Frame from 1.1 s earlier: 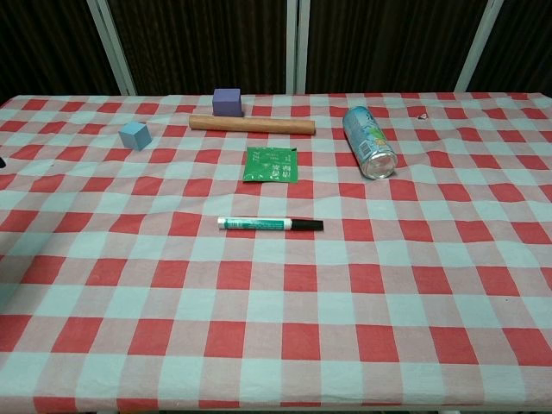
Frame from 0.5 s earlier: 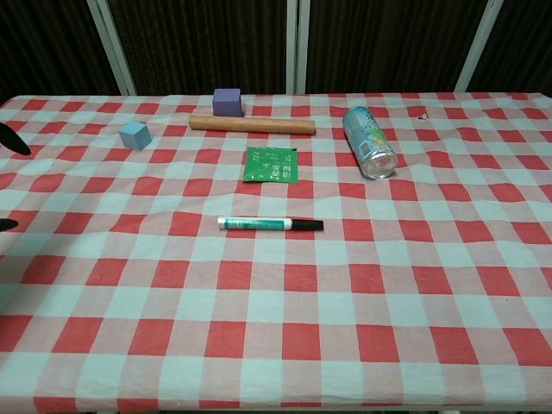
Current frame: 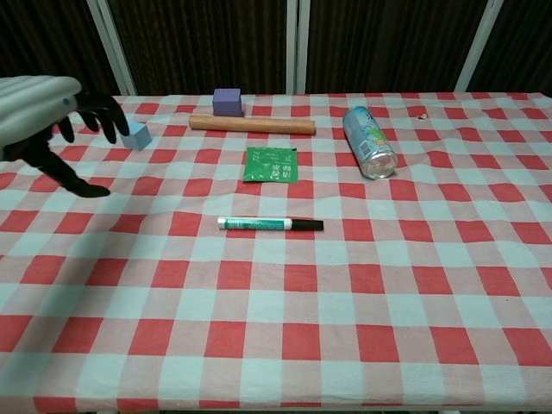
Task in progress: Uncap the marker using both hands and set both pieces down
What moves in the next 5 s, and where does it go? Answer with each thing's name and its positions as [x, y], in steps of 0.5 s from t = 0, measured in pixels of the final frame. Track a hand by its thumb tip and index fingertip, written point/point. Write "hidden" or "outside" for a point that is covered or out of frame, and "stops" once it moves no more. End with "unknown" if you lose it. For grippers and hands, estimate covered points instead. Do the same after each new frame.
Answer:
green and white marker: [260, 223] [260, 223] [260, 223] [260, 223] [260, 223] [261, 218] [279, 205] [316, 185] [333, 171] [339, 165] [337, 162]
black marker cap: [307, 225] [307, 225] [307, 225] [307, 225] [307, 223] [308, 214] [329, 197] [370, 178] [387, 162] [394, 156] [391, 156]
left robot hand: [108, 192]/[127, 134] [235, 210]/[246, 163] [231, 235]/[241, 197] [234, 238]/[240, 209] [231, 238]/[235, 217] [234, 232]/[238, 217] [254, 220]/[256, 203] [288, 200]/[289, 182] [305, 186]/[306, 168] [312, 181]/[312, 164] [310, 177]/[309, 160]
right robot hand: outside outside outside outside outside outside outside [492, 163]/[466, 131] [420, 162]/[399, 140] [402, 158]/[382, 137] [395, 162]/[376, 142]

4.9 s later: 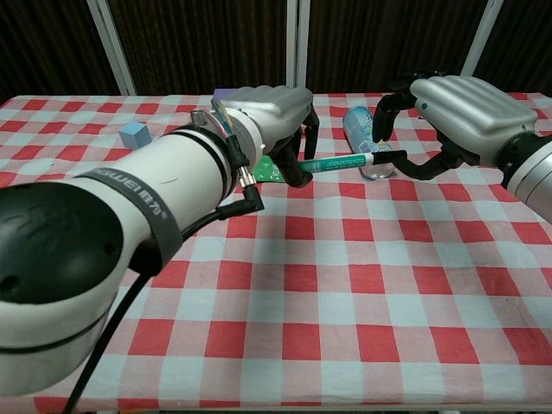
green and white marker: [336, 163] [342, 160] [345, 158] [345, 159] [333, 167] [301, 173] [280, 186] [281, 197] [282, 218] [278, 229] [279, 226]
black marker cap: [390, 157] [396, 154] [399, 153] [400, 150] [406, 155] [431, 164] [442, 190] [428, 201] [425, 195] stops
left robot hand: [309, 178]/[308, 160] [313, 175]/[311, 158] [316, 173]/[314, 156] [314, 176]/[313, 159] [301, 183]/[301, 166] [270, 188]/[270, 171] [251, 199]/[252, 183] [253, 204]/[255, 187] [248, 195]/[255, 170] [168, 166]/[169, 108] [69, 154]/[57, 66]
right robot hand: [395, 161]/[376, 141] [395, 163]/[377, 143] [393, 164]/[377, 146] [393, 161]/[381, 145] [400, 166]/[388, 152] [425, 175]/[414, 161] [442, 200]/[429, 182] [463, 199]/[440, 153] [504, 169]/[493, 94] [529, 158]/[542, 67] outside

